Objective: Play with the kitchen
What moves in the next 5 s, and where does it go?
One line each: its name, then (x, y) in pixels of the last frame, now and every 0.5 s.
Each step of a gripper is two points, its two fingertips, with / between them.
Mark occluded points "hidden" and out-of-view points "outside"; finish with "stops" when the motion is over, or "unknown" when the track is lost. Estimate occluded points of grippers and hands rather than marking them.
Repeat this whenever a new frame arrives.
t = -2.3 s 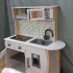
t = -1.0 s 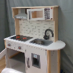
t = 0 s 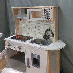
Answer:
gripper: outside/(2, 33) (1, 28)/(6, 30) (4, 26)/(9, 28) (7, 24)/(12, 27) (9, 22)/(14, 26) (12, 20)/(17, 25) (14, 18)/(19, 24) (16, 16)/(20, 22) (18, 13)/(22, 20) (22, 13)/(25, 20) (25, 13)/(28, 21)

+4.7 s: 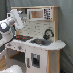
white toy microwave door: (40, 14) (40, 14) (40, 14) (40, 14) (40, 14) (40, 14) (41, 14) (41, 14) (42, 13) stops
gripper: (23, 13)/(26, 20) (26, 13)/(29, 21) (28, 13)/(31, 20) (30, 12)/(33, 19) (32, 12)/(34, 19) (31, 11)/(34, 18) (31, 10)/(34, 17) (31, 11)/(34, 17) (31, 10)/(35, 16) (31, 9)/(34, 15) (30, 9)/(33, 16)

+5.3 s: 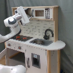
gripper: (28, 9)/(31, 16) (24, 10)/(27, 16) (18, 10)/(22, 17) (11, 11)/(15, 17) (5, 13)/(9, 19) (0, 17)/(5, 22) outside outside outside outside outside

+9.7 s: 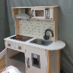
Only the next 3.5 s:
white toy oven door with window: (1, 63) (3, 64) (6, 64) (9, 64) (12, 64) (14, 63) (16, 63) (17, 62)
gripper: outside outside (3, 58)/(4, 65) (8, 57)/(9, 64) (12, 56)/(12, 63) (15, 55)/(16, 62) (18, 54)/(18, 61) (17, 53)/(18, 60)

